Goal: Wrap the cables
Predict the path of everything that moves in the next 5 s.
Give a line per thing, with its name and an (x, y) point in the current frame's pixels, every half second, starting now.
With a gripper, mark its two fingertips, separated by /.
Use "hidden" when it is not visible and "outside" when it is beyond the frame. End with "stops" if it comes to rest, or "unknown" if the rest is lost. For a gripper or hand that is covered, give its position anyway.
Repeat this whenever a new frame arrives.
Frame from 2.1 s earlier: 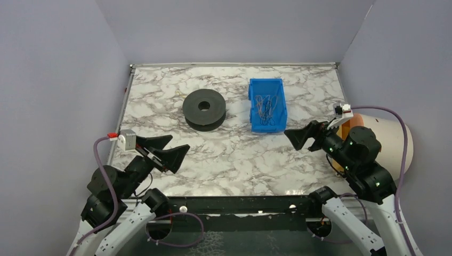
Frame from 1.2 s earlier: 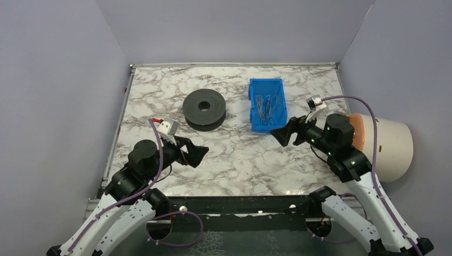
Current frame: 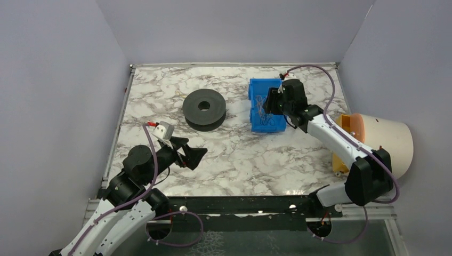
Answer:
thin yellow cable: (265, 107) (265, 107) (265, 107) (265, 107) (264, 100) (265, 87) (271, 75) (281, 61) (285, 50) (278, 66) (266, 95)
robot's left gripper: (189, 140)/(206, 149) (188, 140)/(204, 150) (187, 140)/(204, 150) (187, 140)/(204, 150) (188, 140)/(205, 149) (187, 140)/(204, 149) (187, 140)/(204, 149) (187, 140)/(204, 149) (187, 140)/(204, 149) (187, 140)/(204, 149) (192, 131)/(208, 142)
robot's right gripper: (264, 106)/(273, 106) (257, 100)/(265, 101) (255, 105)/(261, 106) (259, 105)/(259, 105) (265, 79)/(265, 79) (273, 61)/(273, 61) (288, 33)/(288, 33) (299, 14)/(299, 14) (295, 14)/(295, 14) (288, 28)/(288, 28) (282, 61)/(282, 61)

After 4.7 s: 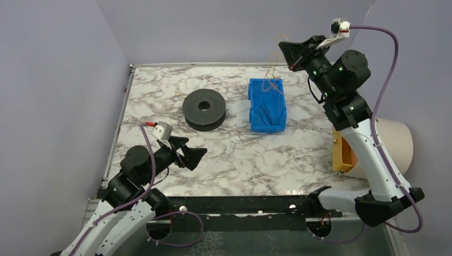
thin yellow cable: (273, 75) (261, 109) (248, 141) (249, 149) (248, 156) (244, 163) (242, 168) (237, 163) (236, 148) (241, 126) (242, 124)
robot's left gripper: (189, 139)/(206, 149) (194, 123)/(209, 136) (220, 120)/(231, 135) (243, 131)/(248, 146) (255, 151)/(254, 162) (252, 157)/(252, 160) (246, 168)/(246, 169) (237, 166)/(237, 166) (232, 170)/(232, 170) (228, 190)/(227, 192) (226, 195)/(225, 196)
robot's right gripper: (282, 43)/(282, 43) (273, 83)/(273, 83) (258, 124)/(258, 124) (257, 136)/(257, 136) (258, 139)/(258, 139) (258, 142)/(258, 142) (259, 131)/(259, 131) (255, 118)/(255, 118) (252, 106)/(252, 106) (267, 63)/(267, 63) (271, 51)/(271, 51)

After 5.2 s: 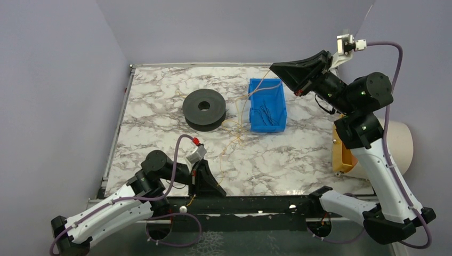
thin yellow cable: (240, 129) (244, 147) (251, 167) (249, 169) (247, 171) (245, 173) (245, 173) (245, 173) (247, 173) (251, 174) (252, 171)
robot's left gripper: (226, 195)/(226, 195) (226, 195)/(226, 195) (230, 193)/(230, 193) (232, 192)/(232, 192) (233, 188)/(233, 188) (233, 189)/(233, 189) (231, 193)/(231, 193) (229, 195)/(229, 195) (228, 195)/(228, 195) (218, 165)/(221, 184) (205, 149)/(217, 163)
robot's right gripper: (272, 65)/(272, 65) (274, 106)/(274, 106) (270, 150)/(271, 150) (267, 153)/(274, 147) (264, 157)/(265, 145) (256, 179)/(249, 162) (240, 180)/(234, 165) (228, 183)/(224, 176) (223, 179)/(223, 179) (230, 171)/(230, 171) (242, 154)/(242, 154)

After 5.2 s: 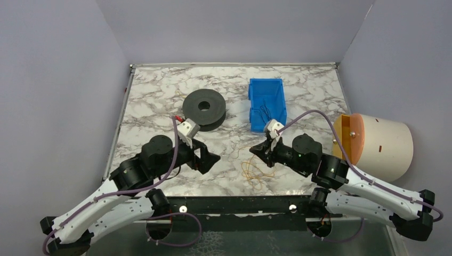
black cable spool: (204, 110) (204, 110) (204, 110) (204, 110) (204, 110) (204, 109) (203, 107) (205, 105) (208, 112) (215, 131) (222, 144)
robot's left gripper: (205, 145)/(219, 157) (195, 126)/(215, 135) (204, 120)/(219, 133) (213, 118)/(221, 131) (211, 113)/(216, 123) (207, 111)/(211, 117) (207, 113)/(208, 115) (207, 108)/(207, 108) (204, 114)/(204, 114) (206, 131)/(206, 131) (212, 144)/(212, 144)
robot's right gripper: (250, 148)/(250, 148) (256, 151)/(256, 151) (260, 147)/(260, 147) (262, 151)/(262, 151) (263, 152)/(263, 152) (262, 154)/(262, 154) (262, 154)/(262, 154) (262, 149)/(262, 149) (263, 141)/(263, 141) (264, 135)/(264, 135) (252, 137)/(252, 137)

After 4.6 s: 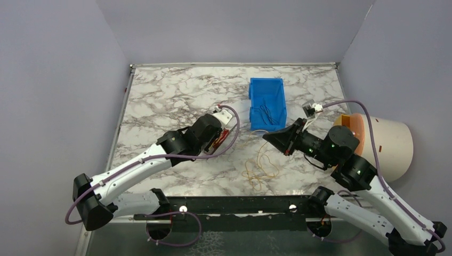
thin yellow cable: (260, 166) (257, 168) (257, 168) (257, 168) (256, 167) (254, 166) (252, 166) stops
black cable spool: (217, 136) (224, 146) stops
robot's left gripper: (207, 135)/(207, 135) (213, 144)/(213, 144) (218, 142)/(218, 142) (213, 144)/(216, 147) (212, 142)/(219, 148) (212, 141)/(220, 149) (211, 139)/(219, 146) (215, 142)/(215, 143) stops
robot's right gripper: (263, 135)/(263, 135) (250, 138)/(250, 138) (248, 132)/(248, 132) (244, 129)/(244, 129) (236, 132)/(236, 132) (230, 131)/(230, 131) (230, 135)/(230, 135) (227, 135)/(227, 135) (230, 131)/(230, 131) stops

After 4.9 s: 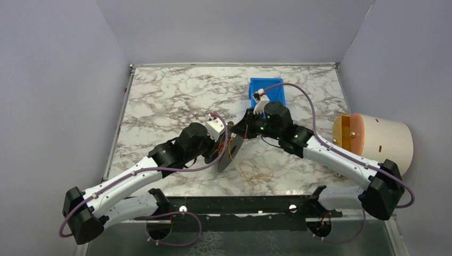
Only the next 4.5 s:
robot's right gripper: (231, 130)/(231, 130) (234, 128)/(234, 128) (246, 122)/(251, 121) (249, 128)/(257, 126) (248, 162)/(254, 157) (238, 167)/(242, 157) (233, 170)/(235, 158) (232, 164)/(236, 156) (239, 149)/(239, 149) (254, 133)/(254, 133)

